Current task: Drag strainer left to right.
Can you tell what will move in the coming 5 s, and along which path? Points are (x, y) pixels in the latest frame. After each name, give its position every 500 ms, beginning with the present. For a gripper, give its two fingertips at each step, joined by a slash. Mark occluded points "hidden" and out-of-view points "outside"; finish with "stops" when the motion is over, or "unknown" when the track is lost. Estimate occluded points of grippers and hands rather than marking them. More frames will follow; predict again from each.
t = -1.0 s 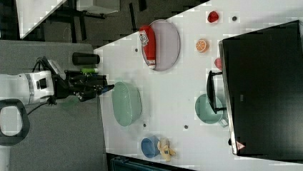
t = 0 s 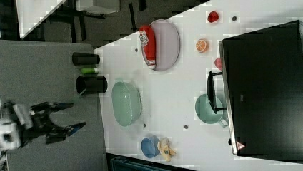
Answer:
green oval strainer: (126, 103) (127, 103) (127, 103) (127, 103) (130, 103) (137, 102) (149, 99) (162, 99) (176, 99) (178, 100) (181, 100)
robot gripper: (74, 104)/(86, 123) (94, 103)/(102, 121) (113, 101)/(118, 119) (130, 99)/(132, 117) (133, 97)/(135, 116) (142, 94)/(143, 114) (155, 90)/(157, 111) (171, 88)/(173, 111) (188, 88)/(190, 112) (173, 87)/(177, 109) (158, 87)/(164, 107)

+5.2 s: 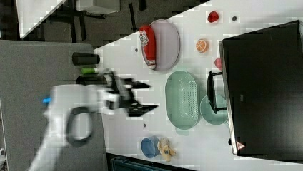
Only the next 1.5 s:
robot gripper: (151, 86)/(159, 106) (112, 97)/(122, 117) (97, 102)/(109, 123) (102, 103)/(114, 124)

